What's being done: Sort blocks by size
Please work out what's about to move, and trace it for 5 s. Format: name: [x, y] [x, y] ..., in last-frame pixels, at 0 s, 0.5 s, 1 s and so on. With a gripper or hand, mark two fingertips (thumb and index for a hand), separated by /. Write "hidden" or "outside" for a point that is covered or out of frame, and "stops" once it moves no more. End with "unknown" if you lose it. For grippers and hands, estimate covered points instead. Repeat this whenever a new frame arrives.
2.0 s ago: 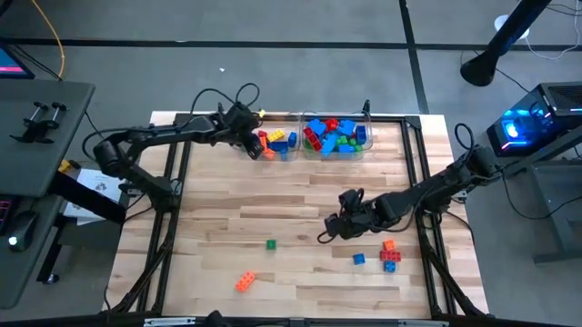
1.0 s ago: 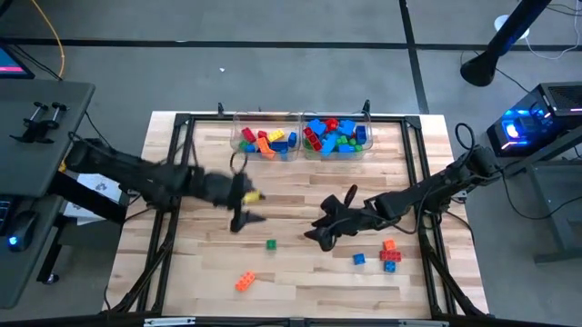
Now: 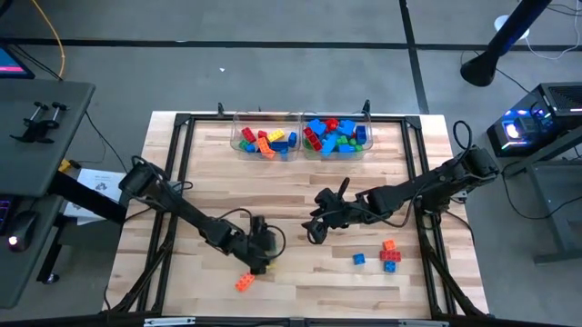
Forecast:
small blue block: [359, 259] [359, 259] [359, 259] [359, 259] [359, 259] hidden hidden hidden hidden [288, 136] hidden
robot's left gripper: [275, 236]/[276, 255] [273, 238]/[274, 244] [264, 150]/[267, 154] [259, 137]/[264, 142] [267, 139]/[276, 150] [278, 176]/[278, 188] [277, 179]/[277, 191] [276, 180]/[277, 192] [259, 149]/[249, 163] [243, 138]/[229, 152] [247, 139]/[234, 152]
robot's right gripper: [302, 225]/[310, 215] [302, 224]/[310, 214] [310, 201]/[319, 191] [312, 196]/[322, 187] [312, 208]/[321, 201] [349, 258]/[363, 254] [350, 261]/[365, 258] [350, 264]/[364, 262] [322, 230]/[329, 227] [283, 126]/[290, 124] [273, 135]/[288, 127]

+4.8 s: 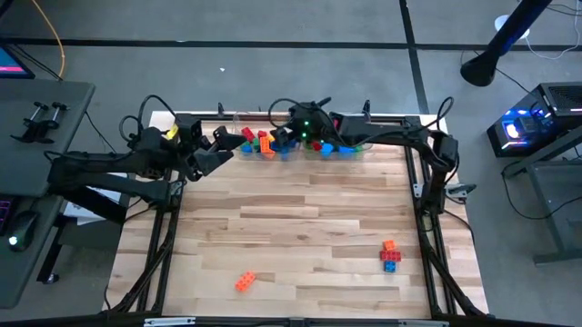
robot's left gripper: [247, 139]/[234, 152] [247, 141]/[233, 155] [254, 148]/[243, 160] [263, 151]/[255, 163] [263, 151]/[254, 162] [263, 152]/[255, 162] [263, 152]/[255, 163] [263, 151]/[254, 162] [248, 140]/[228, 154] [255, 150]/[236, 162] [254, 150]/[235, 162]
robot's right gripper: [271, 131]/[285, 125] [303, 179]/[317, 166] [369, 248]/[392, 246] [379, 250]/[399, 243] [379, 245]/[396, 239] [381, 247]/[399, 241] [384, 246]/[397, 243] [383, 247]/[391, 245] [316, 188]/[322, 187] [273, 138]/[280, 136] [281, 139]/[296, 130]

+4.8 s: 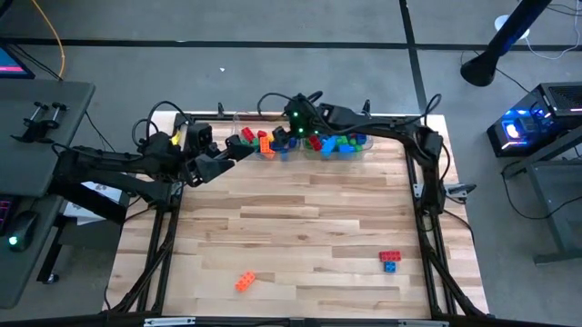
long red block: [390, 256] hidden hidden hidden hidden hidden hidden [286, 146] [269, 140] [276, 142] [276, 142]
robot's left gripper: [254, 150]/[235, 162] [254, 155]/[234, 168] [261, 161]/[245, 173] [263, 162]/[248, 175] [263, 162]/[248, 175] [264, 158]/[250, 170] [263, 161]/[248, 175] [261, 161]/[245, 173] [262, 161]/[245, 173] [263, 163]/[248, 175] [266, 167]/[253, 179]
robot's right gripper: [274, 136]/[288, 129] [311, 177]/[323, 161] [367, 254]/[387, 251] [394, 265]/[396, 243] [399, 265]/[396, 243] [396, 262]/[393, 245] [361, 235]/[361, 227] [284, 142]/[288, 136] [272, 132]/[285, 119] [335, 221]/[351, 209] [389, 274]/[412, 270]

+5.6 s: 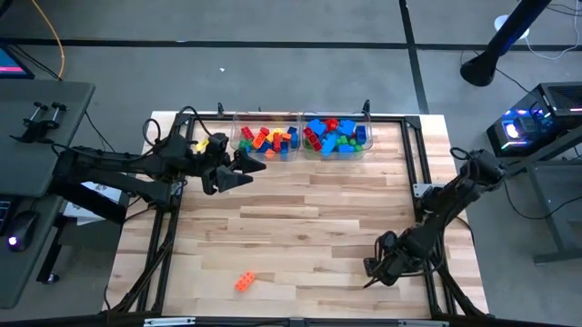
small blue block: hidden hidden hidden hidden hidden hidden hidden hidden [296, 135] hidden [285, 129]
robot's left gripper: [266, 168]/[254, 178] [267, 170]/[257, 181] [268, 171]/[258, 182] [268, 172]/[258, 182] [268, 172]/[258, 182] [268, 174]/[260, 184] [268, 175]/[261, 185] [267, 170]/[256, 180] [250, 158]/[227, 170] [251, 155]/[229, 168] [266, 196]/[268, 208]
robot's right gripper: [377, 275]/[398, 272] [368, 272]/[388, 272] [368, 274]/[382, 272] [369, 277]/[378, 269] [373, 280]/[378, 268] [372, 276]/[376, 264] [372, 268]/[374, 261] [349, 228]/[352, 221] [293, 142]/[298, 137] [275, 128]/[285, 122] [292, 115]/[302, 105]

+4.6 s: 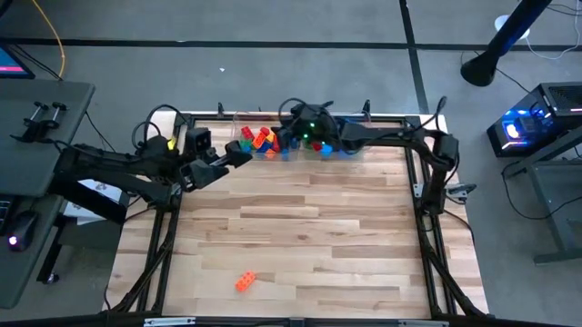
long orange block: [245, 281] [245, 281] hidden [247, 278] [247, 277] [259, 228] [272, 148] [275, 135] [267, 140] stops
robot's left gripper: [252, 157]/[229, 169] [257, 209]/[263, 223] [241, 252]/[255, 268] [234, 274]/[250, 288] [235, 274]/[246, 284] [246, 225]/[249, 230] [279, 141]/[282, 144] [272, 121]/[278, 126] [284, 138]/[287, 146] [238, 150]/[236, 158] [230, 170]/[230, 171]
robot's right gripper: [272, 128]/[282, 122] [302, 114]/[312, 104] [327, 123]/[338, 112] [328, 125]/[337, 112] [332, 128]/[341, 115] [347, 132]/[358, 120] [357, 162]/[369, 152] [358, 170]/[372, 161] [362, 168]/[377, 158] [362, 167]/[377, 157] [368, 190]/[375, 184]

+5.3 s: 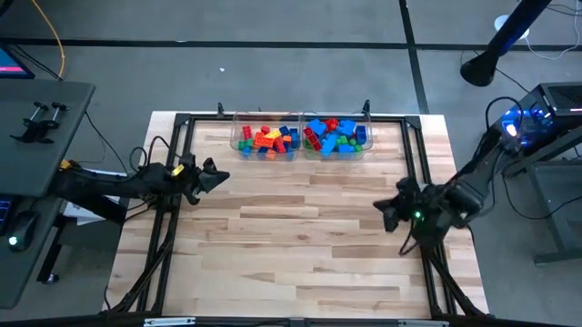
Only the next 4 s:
human hand: outside outside outside outside outside outside outside [0, 243]/[11, 227] [1, 238]/[19, 216]
robot's left gripper: [230, 176]/[230, 176] [230, 176]/[230, 176] [226, 174]/[226, 175] [230, 188]/[229, 188] stops
robot's right gripper: [374, 204]/[375, 203] [362, 176]/[362, 176] [361, 182]/[361, 182] [360, 187]/[360, 187] [366, 180]/[366, 180] stops

